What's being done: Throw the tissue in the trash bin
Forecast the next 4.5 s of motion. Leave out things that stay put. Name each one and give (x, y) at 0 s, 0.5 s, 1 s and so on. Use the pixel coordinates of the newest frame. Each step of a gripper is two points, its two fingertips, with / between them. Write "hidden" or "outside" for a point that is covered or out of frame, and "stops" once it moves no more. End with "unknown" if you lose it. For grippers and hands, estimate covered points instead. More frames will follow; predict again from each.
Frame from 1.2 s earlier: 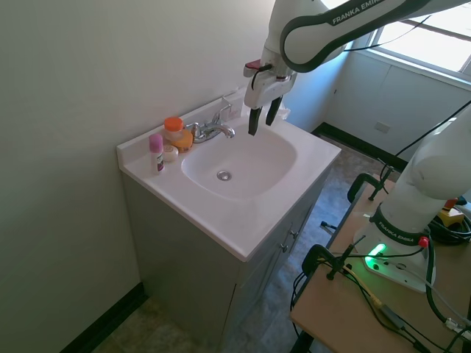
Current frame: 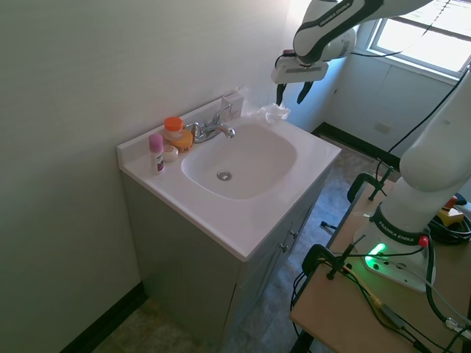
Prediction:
crumpled white tissue: (271, 113) (271, 113) (271, 113) (272, 113) (270, 112) (277, 104) (305, 89) (299, 113) hidden hidden
gripper: (296, 103)/(278, 105) (281, 107)/(263, 109) (280, 112)/(263, 114) (276, 111)/(264, 112) (271, 111)/(267, 111) (273, 99)/(273, 99) (307, 90)/(307, 90) (300, 114)/(300, 114) (300, 116)/(297, 115) (303, 113)/(291, 112)

